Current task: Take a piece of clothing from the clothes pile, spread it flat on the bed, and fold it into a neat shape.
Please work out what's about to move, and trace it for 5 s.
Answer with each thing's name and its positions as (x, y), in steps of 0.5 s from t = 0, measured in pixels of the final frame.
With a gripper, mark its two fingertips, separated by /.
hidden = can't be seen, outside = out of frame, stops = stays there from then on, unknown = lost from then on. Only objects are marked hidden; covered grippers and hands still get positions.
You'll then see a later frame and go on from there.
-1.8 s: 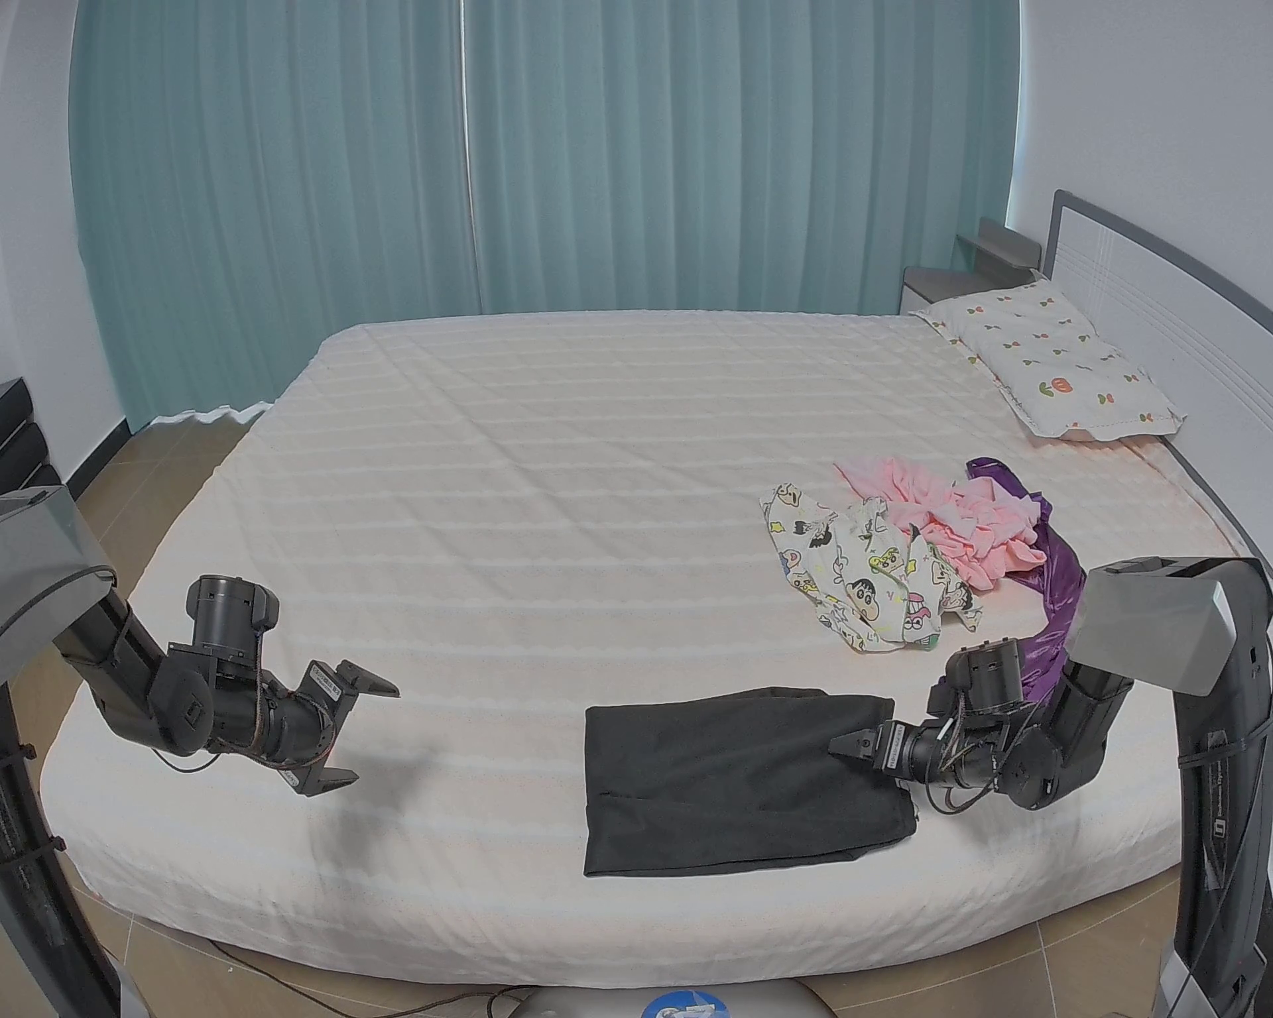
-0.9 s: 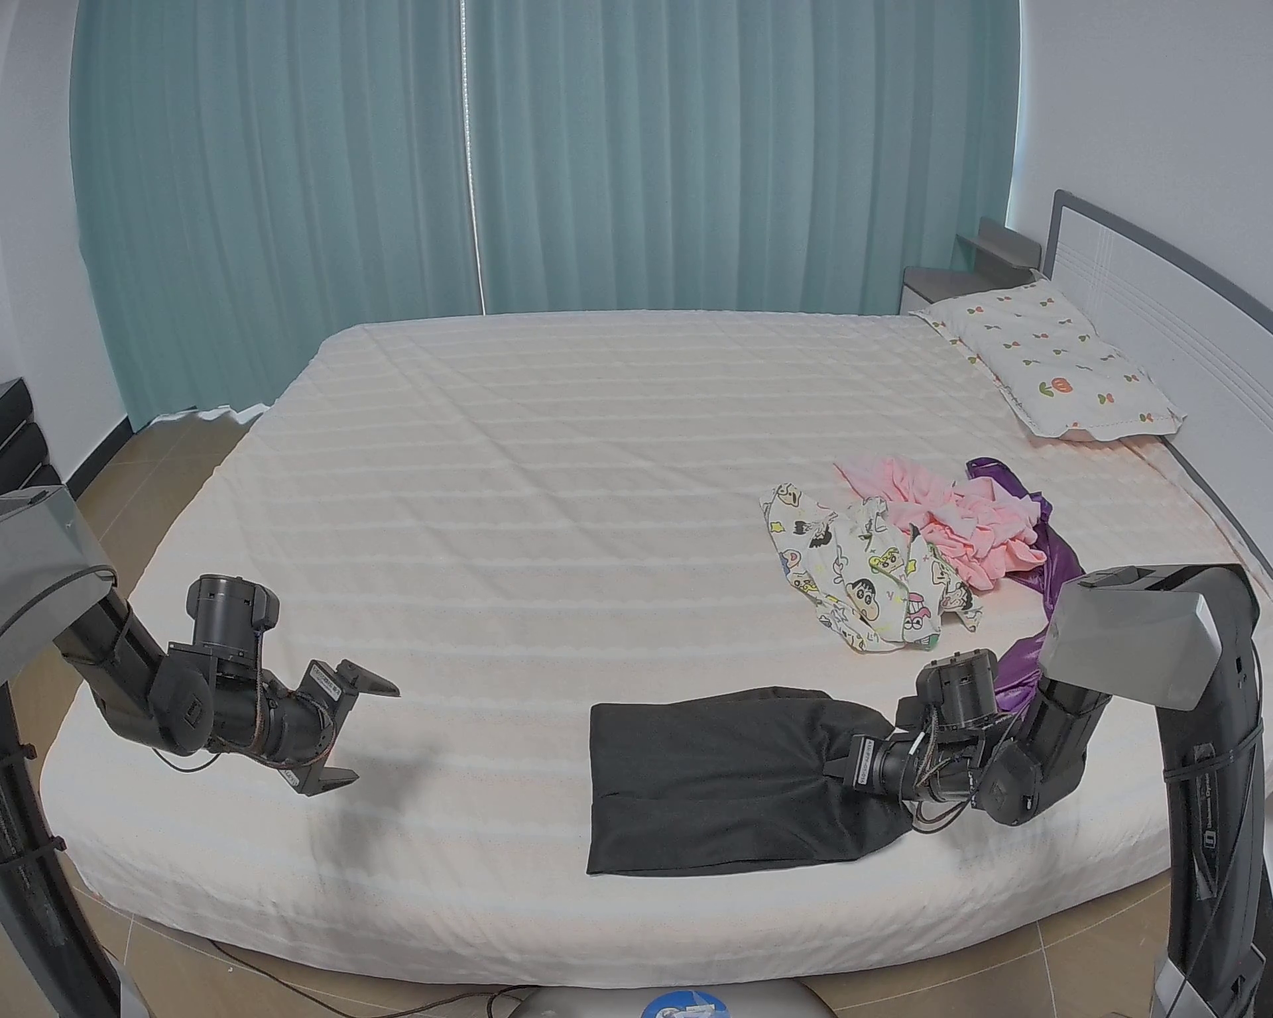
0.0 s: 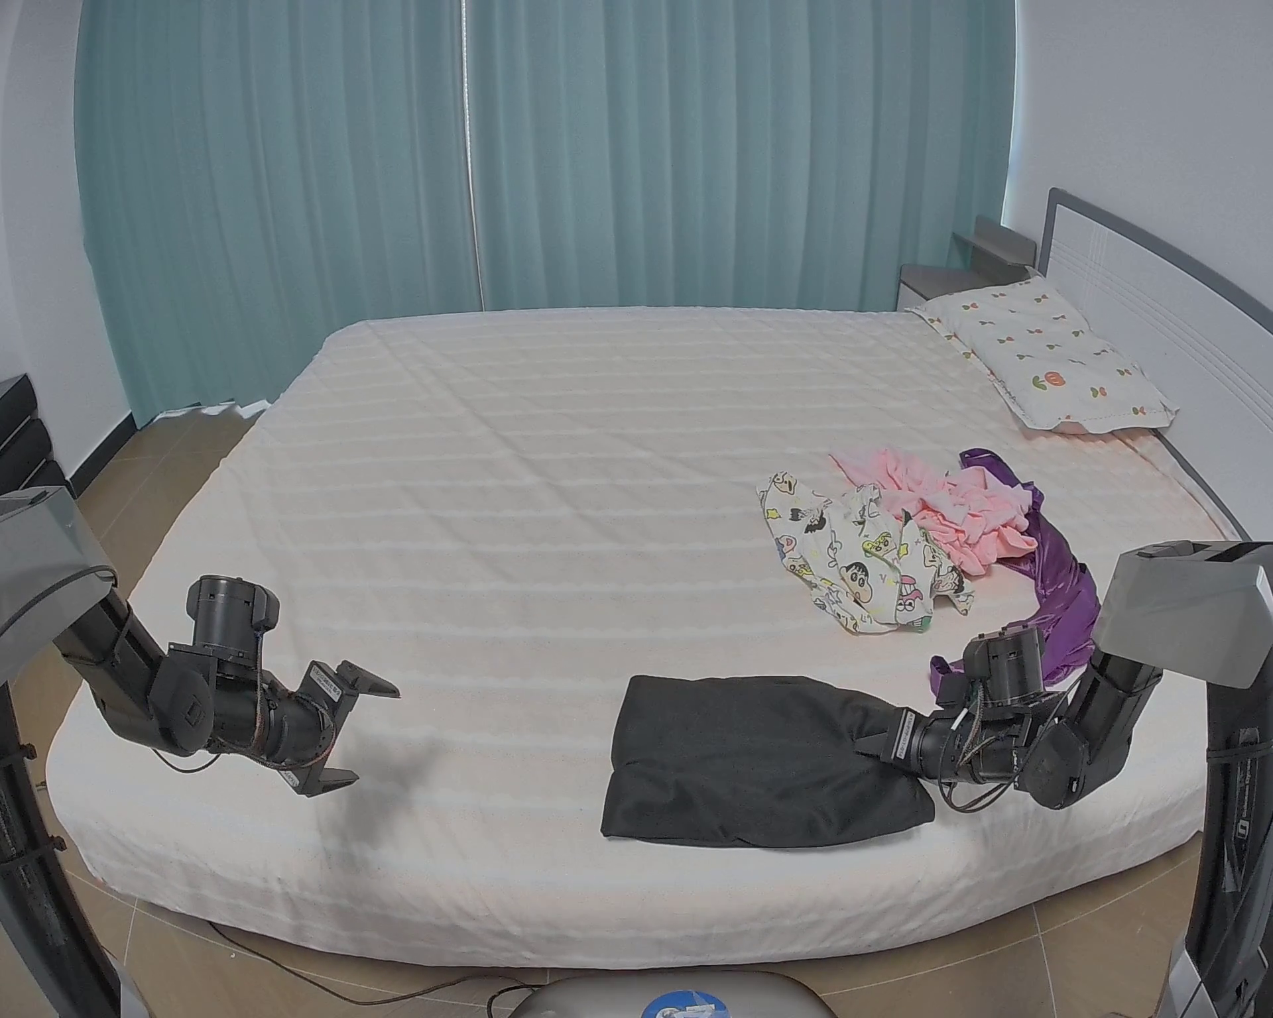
purple satin garment: (1036, 587) (1034, 581) (994, 587) (956, 594) (921, 599) (887, 604) (887, 604) (887, 604) (887, 604) (886, 600) (883, 592)
robot's right gripper: (862, 739)/(869, 742) (871, 721)/(877, 724) (873, 720)/(880, 723) (874, 724)/(881, 727) (856, 724)/(890, 740) (863, 710)/(919, 740) (876, 701)/(901, 723) (897, 689)/(900, 691) (887, 677)/(931, 713) (875, 739)/(930, 760) (859, 775)/(909, 785)

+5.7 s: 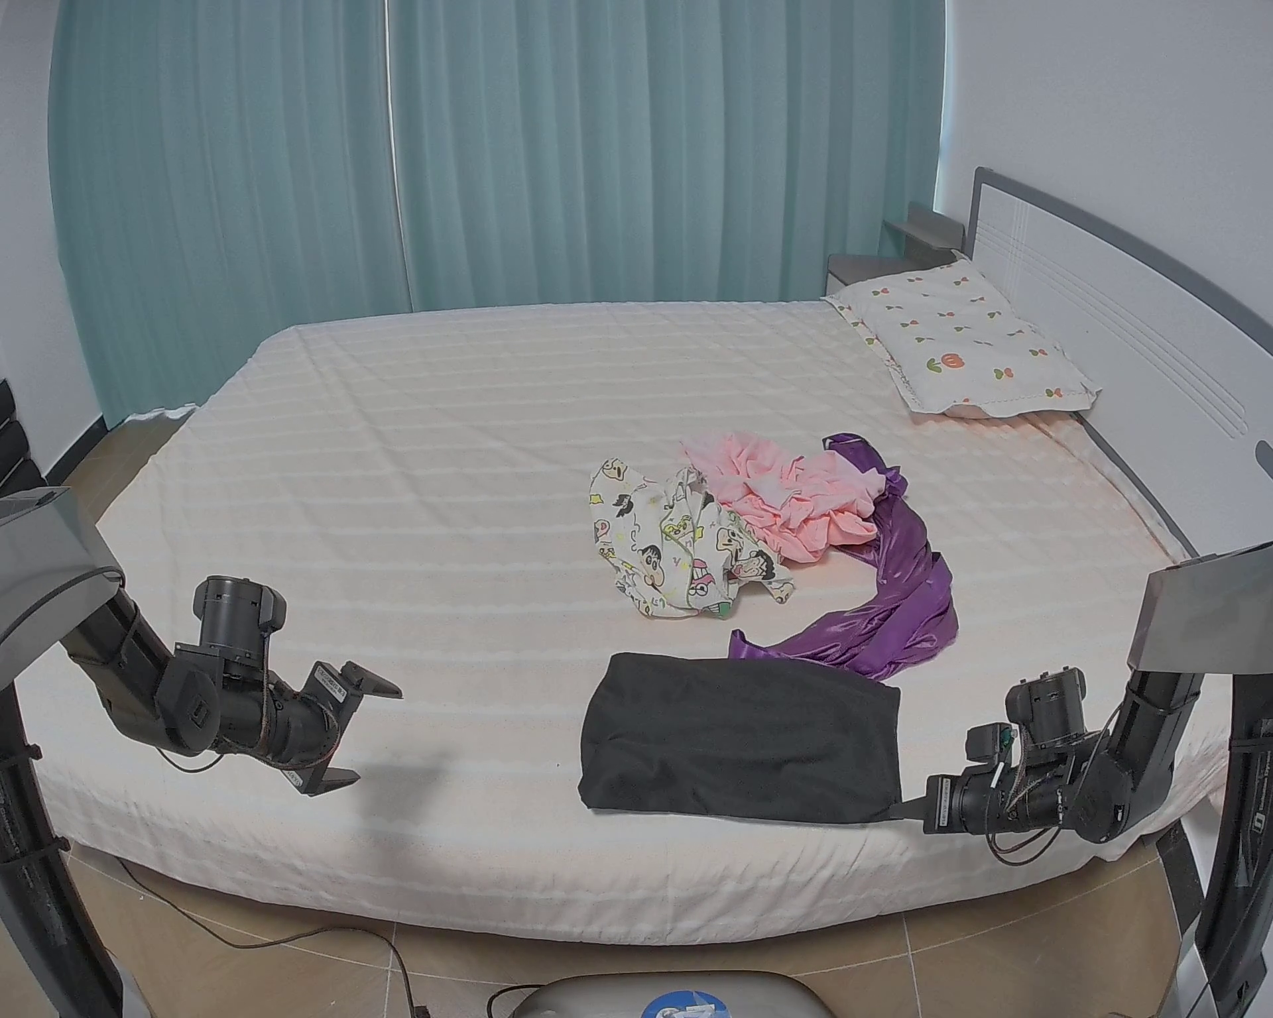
black folded garment: (740, 740) (742, 741) (742, 744) (743, 749) (744, 760) stops
purple satin garment: (879, 581) (879, 581) (879, 581) (881, 585) (885, 592) (882, 592) (880, 591) (883, 593) (888, 598) stops
robot's right gripper: (897, 806)/(900, 806) (906, 813)/(915, 813) (890, 730)/(945, 753) (886, 628)/(935, 673) (875, 628)/(920, 677) (895, 607)/(902, 619) (990, 528)/(991, 532) (972, 565)/(1003, 609) (946, 629)/(995, 674) (904, 649)/(954, 691) (855, 700)/(911, 735)

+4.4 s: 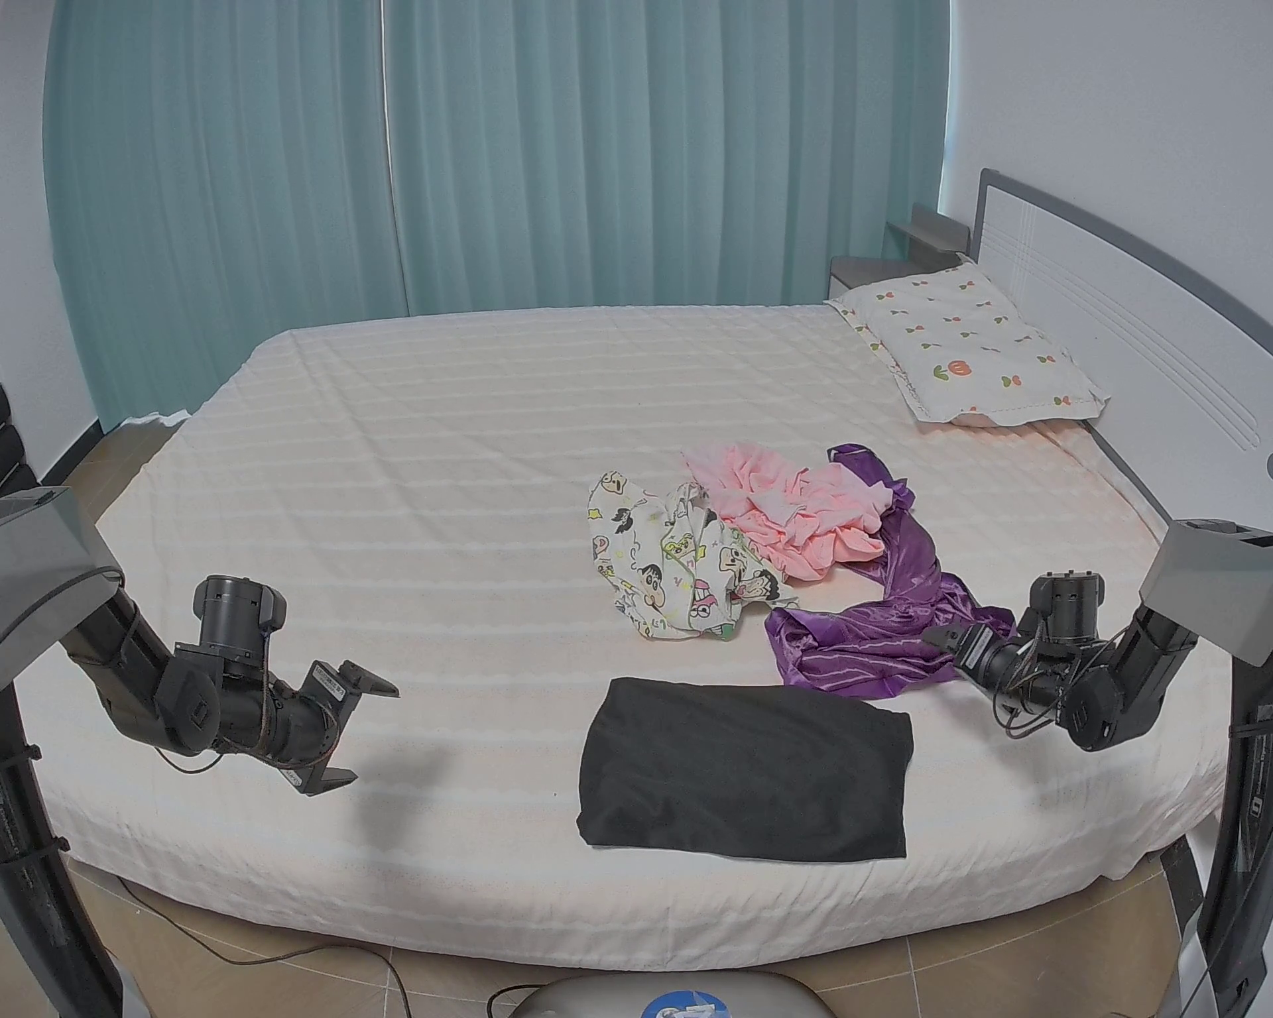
robot's left gripper: (355, 772)/(395, 692) (356, 772)/(396, 692) (356, 772)/(396, 692) (356, 772)/(396, 692) (356, 772)/(396, 692) (356, 772)/(396, 692) (355, 773)/(395, 693) (355, 773)/(396, 694) (355, 773)/(396, 693) (355, 767)/(393, 686) (320, 740)/(356, 655)
robot's right gripper: (916, 638)/(966, 682) (857, 698)/(913, 733) (873, 709)/(881, 715) (883, 683)/(886, 686) (883, 674)/(887, 677) (881, 652)/(931, 696) (866, 751)/(921, 768) (900, 785)/(909, 786) (912, 795)/(915, 795) (924, 746)/(927, 746) (999, 683)/(1002, 685)

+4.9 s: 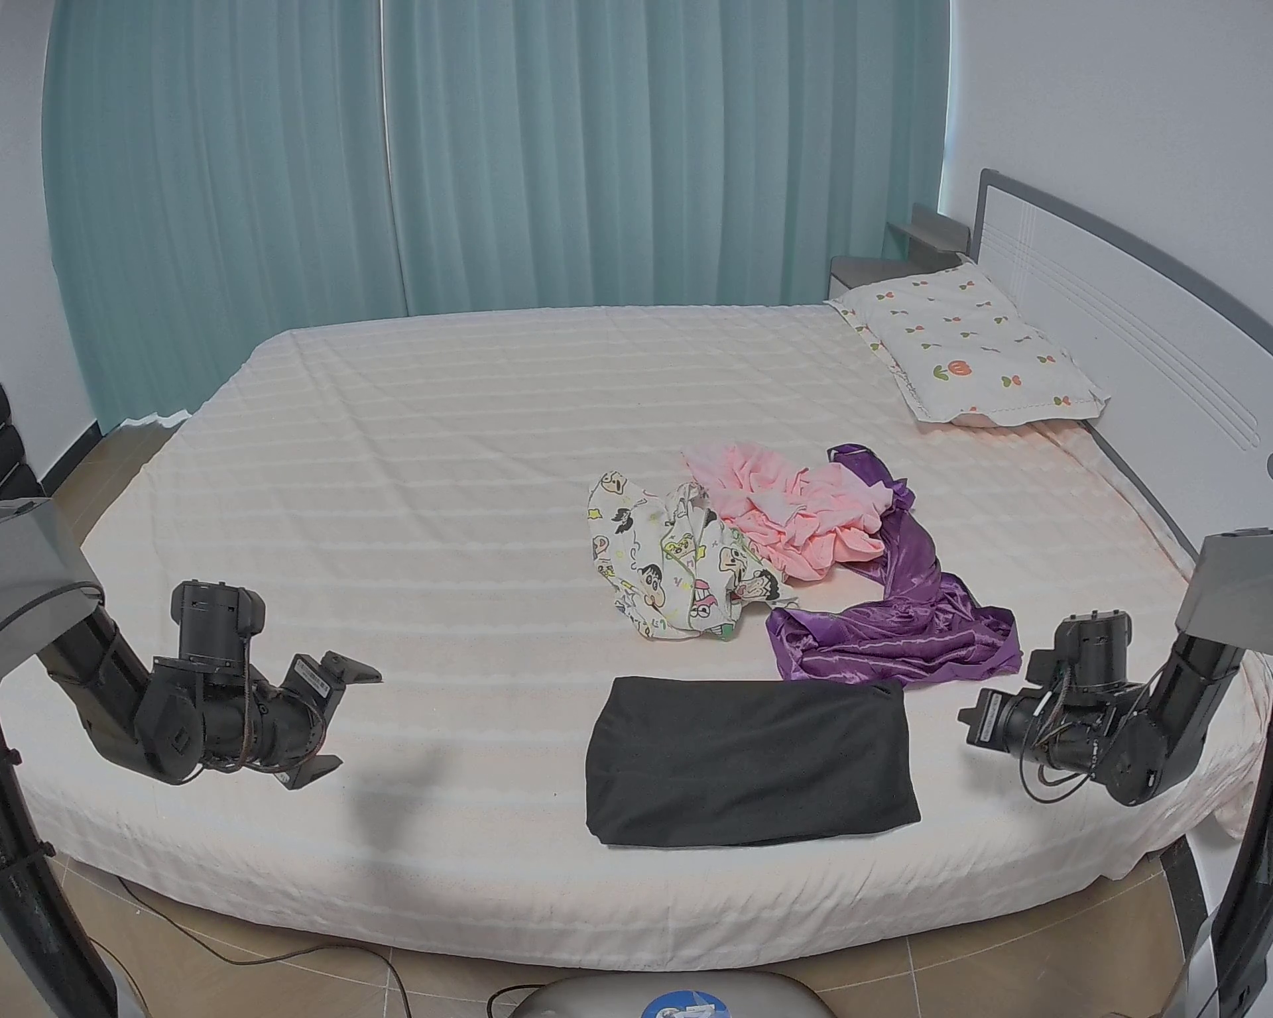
robot's left gripper: (336, 754)/(374, 672) (228, 693)/(267, 600) (89, 708)/(129, 642) (3, 790)/(60, 782) (20, 833)/(92, 849) (65, 850)/(157, 903) stops
robot's right gripper: (972, 702)/(976, 703) (1076, 644)/(1079, 646) (1190, 699)/(1193, 699) (1234, 822)/(1237, 820) (1240, 832)/(1244, 830) (1244, 829)/(1247, 827) (1243, 830)/(1247, 828) (1271, 797)/outside (1233, 833)/(1237, 830) stops

